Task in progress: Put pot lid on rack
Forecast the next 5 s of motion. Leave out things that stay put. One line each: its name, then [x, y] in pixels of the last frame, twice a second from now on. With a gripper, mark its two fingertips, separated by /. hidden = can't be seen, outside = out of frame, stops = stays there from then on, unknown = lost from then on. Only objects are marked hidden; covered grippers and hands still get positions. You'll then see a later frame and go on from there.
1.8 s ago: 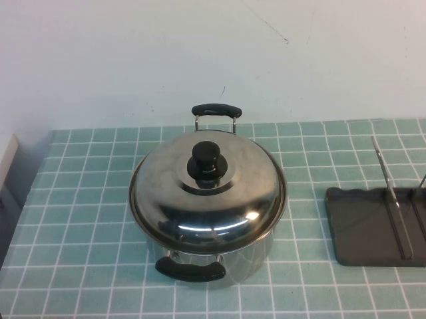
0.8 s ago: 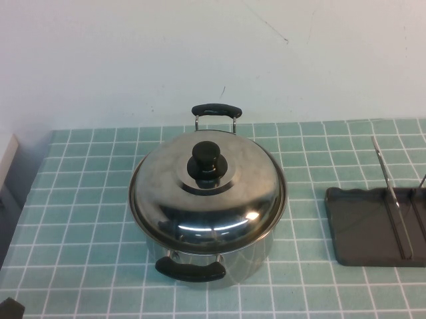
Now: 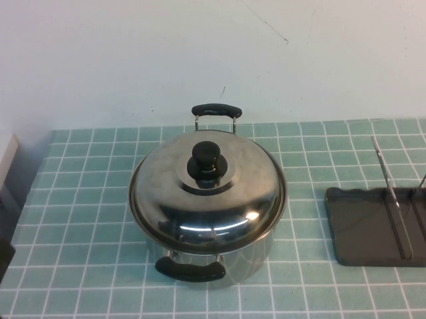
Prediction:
steel pot lid with black knob: [207, 188] [207, 188] [207, 188] [207, 188] [222, 160] [270, 159] [318, 157] [347, 154] [352, 147] [369, 128] [403, 107]
robot's left gripper: outside [68, 156]/[95, 165] [186, 139]/[224, 154] [198, 141]/[227, 147] [211, 104]/[234, 113] [234, 99]/[252, 98] [277, 108]/[289, 105] [316, 85]/[332, 85] [320, 88]/[336, 90] [324, 91]/[343, 96] [293, 85]/[310, 94]
robot's right gripper: outside outside outside outside outside outside outside outside [406, 125]/[412, 137] [392, 107]/[396, 111] [416, 99]/[419, 98]

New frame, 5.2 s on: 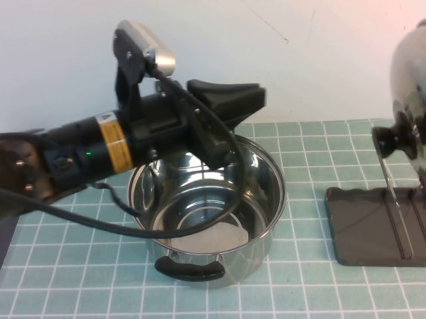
steel pot lid with black knob: [420, 116] [419, 143] [409, 162] [413, 173] [415, 175] stops
robot's left gripper: [260, 95]/[262, 96] [231, 139]/[231, 139] [235, 147]/[235, 147] [235, 148]/[235, 148] [151, 93]/[152, 94] outside outside [2, 271]/[2, 271] [12, 275]/[12, 275] stops
robot's right gripper: outside [413, 142]/[417, 141] [396, 157]/[400, 156] [385, 158]/[411, 153] outside outside outside outside outside outside outside

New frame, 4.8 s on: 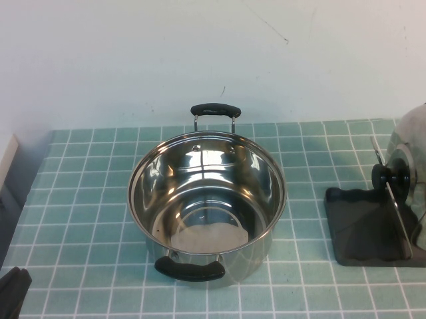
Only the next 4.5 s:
robot's left gripper: [12, 275]/[12, 275] [12, 275]/[12, 275] [12, 275]/[12, 275] [6, 272]/[6, 272] outside outside outside outside stops

